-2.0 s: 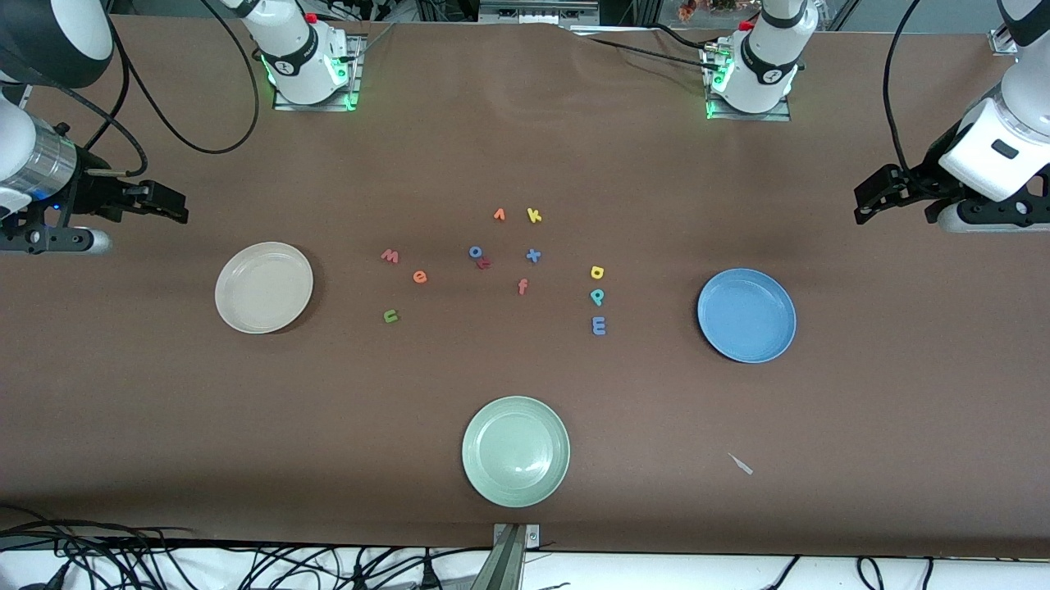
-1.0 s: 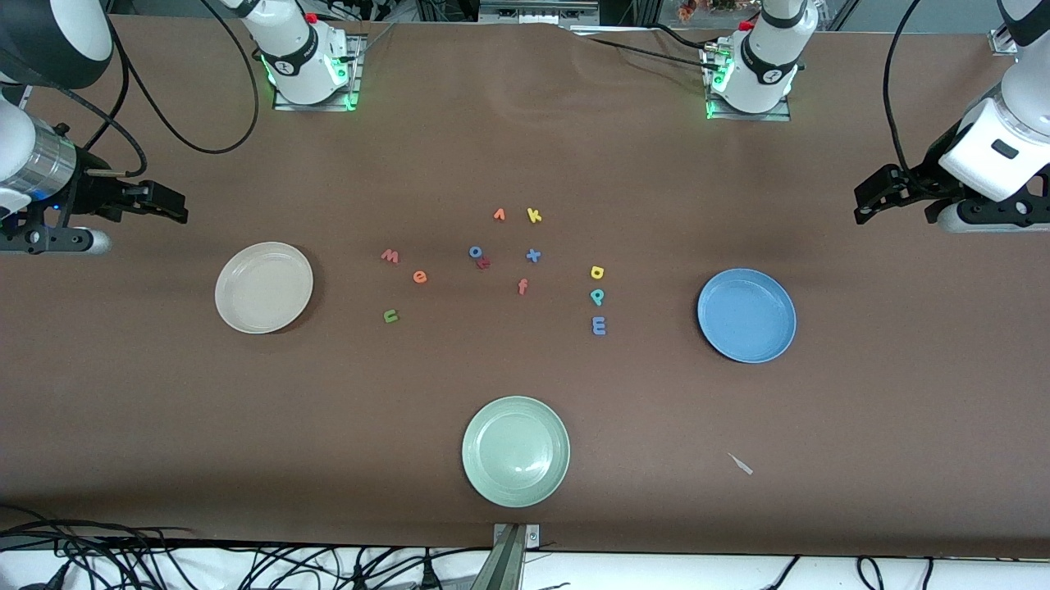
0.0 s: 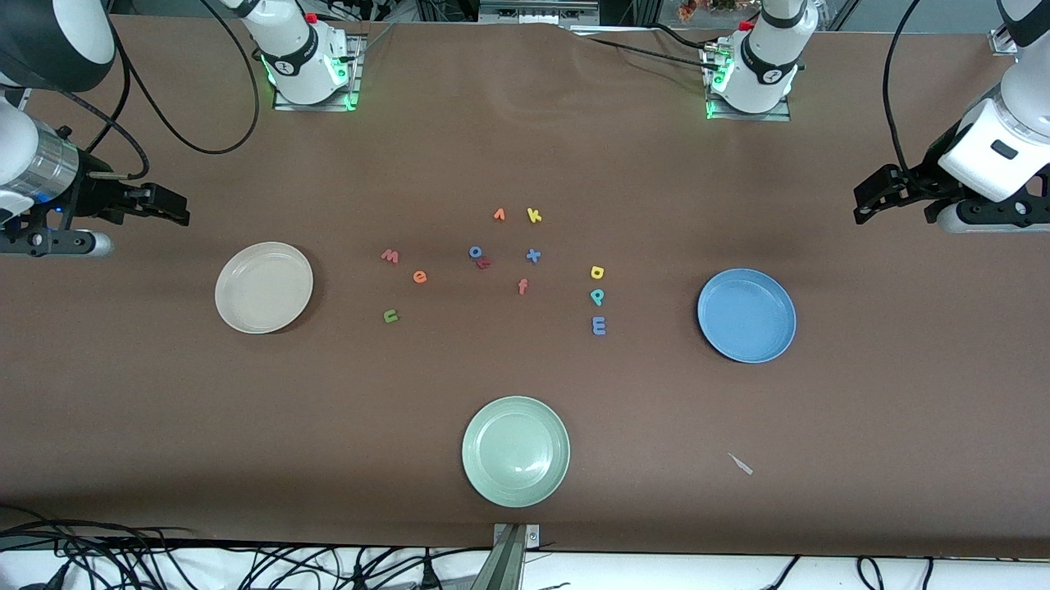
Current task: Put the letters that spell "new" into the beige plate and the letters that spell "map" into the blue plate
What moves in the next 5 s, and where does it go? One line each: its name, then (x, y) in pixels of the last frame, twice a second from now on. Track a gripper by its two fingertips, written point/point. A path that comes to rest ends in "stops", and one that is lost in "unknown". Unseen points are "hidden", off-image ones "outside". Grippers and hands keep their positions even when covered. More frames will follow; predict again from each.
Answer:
robot's left gripper: (858, 218)/(923, 216) (858, 217)/(923, 216) (857, 217)/(922, 216) (857, 217)/(922, 216) (857, 217)/(922, 216) (857, 217)/(922, 216) (842, 221)/(905, 222) (784, 221)/(846, 228) (688, 264)/(741, 273) (610, 292)/(657, 295) (573, 314)/(615, 313)
robot's right gripper: (126, 219)/(185, 220) (175, 244)/(233, 240) (252, 280)/(305, 270) (322, 308)/(369, 302) (346, 308)/(389, 304) (358, 312)/(400, 309) (369, 317)/(409, 315) (380, 317)/(407, 317) (388, 318)/(403, 318) (385, 316)/(398, 316) (332, 313)/(346, 312)

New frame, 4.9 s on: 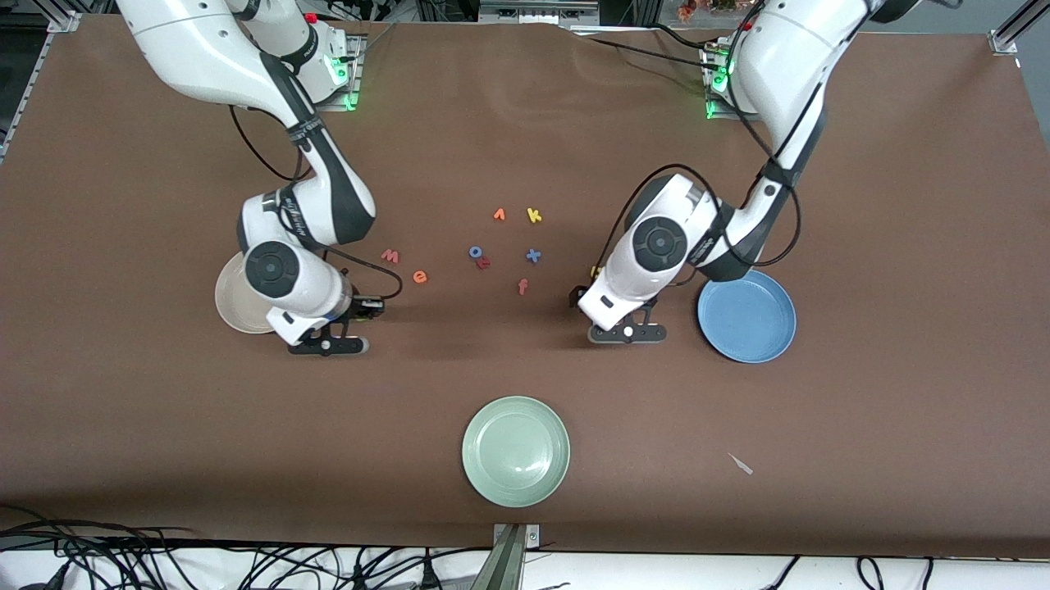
orange letter e: (420, 277) (420, 277) (420, 277) (420, 277) (420, 277) (420, 277) (418, 278) (408, 283) (386, 287) (310, 288) hidden
robot's left gripper: (582, 308)/(625, 308) (575, 319)/(609, 321) (583, 322)/(614, 323) (591, 326)/(602, 326) (625, 338)/(638, 338) (726, 332)/(739, 333) (726, 311)/(746, 313) (658, 298)/(705, 296) (587, 295)/(629, 282) (579, 300)/(611, 290) (585, 298)/(599, 293)
robot's right gripper: (353, 314)/(367, 314) (279, 300)/(293, 298) (256, 289)/(283, 282) (311, 283)/(353, 280) (372, 274)/(413, 277) (397, 273)/(437, 275) (406, 275)/(436, 277) (417, 279)/(430, 280) (378, 286)/(392, 287) (297, 286)/(311, 283) (269, 286)/(296, 277)

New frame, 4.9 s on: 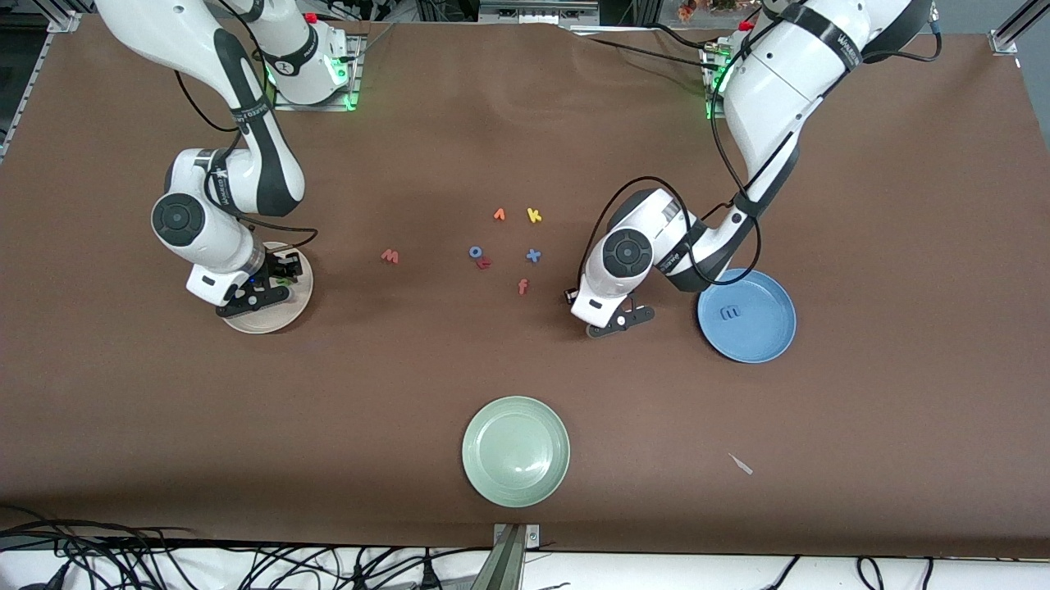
robot's left gripper: (583, 298)/(601, 292) (594, 300)/(607, 295) (684, 303)/(699, 302) (714, 296)/(738, 297) (669, 289)/(715, 290) (587, 265)/(631, 265) (573, 268)/(613, 274) (588, 271)/(610, 275) (600, 277)/(614, 280) (654, 287)/(667, 288) (747, 302)/(765, 305)
robot's right gripper: (270, 286)/(293, 279) (287, 270)/(328, 250) (313, 264)/(347, 235) (347, 265)/(377, 235) (369, 265)/(396, 234) (380, 270)/(403, 242) (382, 269)/(402, 245) (384, 267)/(399, 249) (387, 264)/(394, 255) (355, 264)/(364, 255) (272, 259)/(283, 251)

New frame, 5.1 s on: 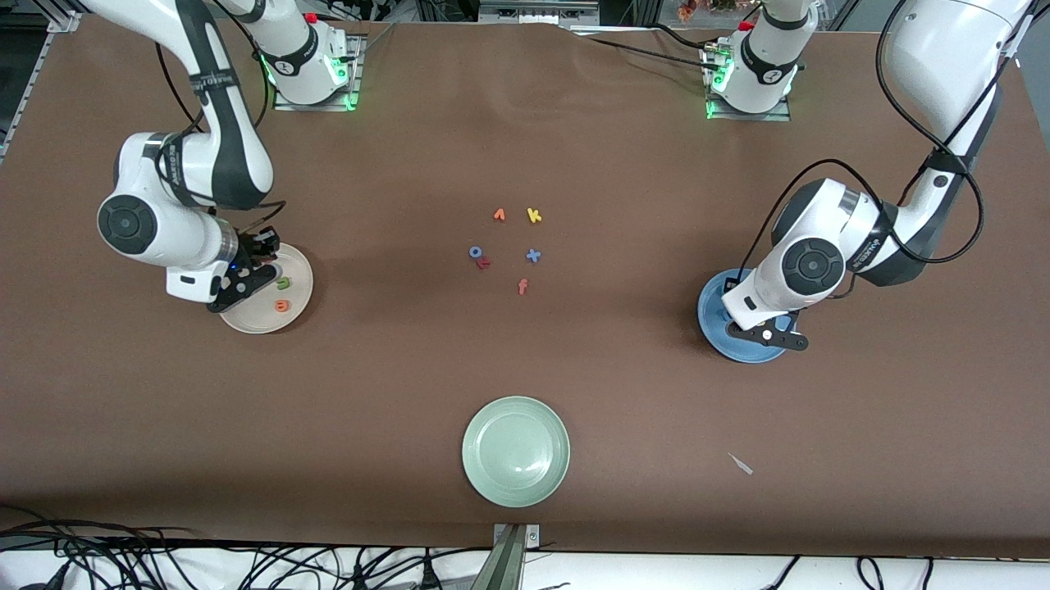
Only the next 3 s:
robot's left gripper: (742, 296)/(769, 301) (766, 288)/(822, 292) (862, 265)/(929, 260) (877, 244)/(942, 237) (863, 211)/(926, 205) stops
robot's right gripper: (261, 263)/(272, 256) (275, 276)/(289, 274) (248, 278)/(292, 274) (237, 249)/(288, 248) (218, 225)/(273, 222) (184, 237)/(245, 229) (129, 198)/(192, 195)

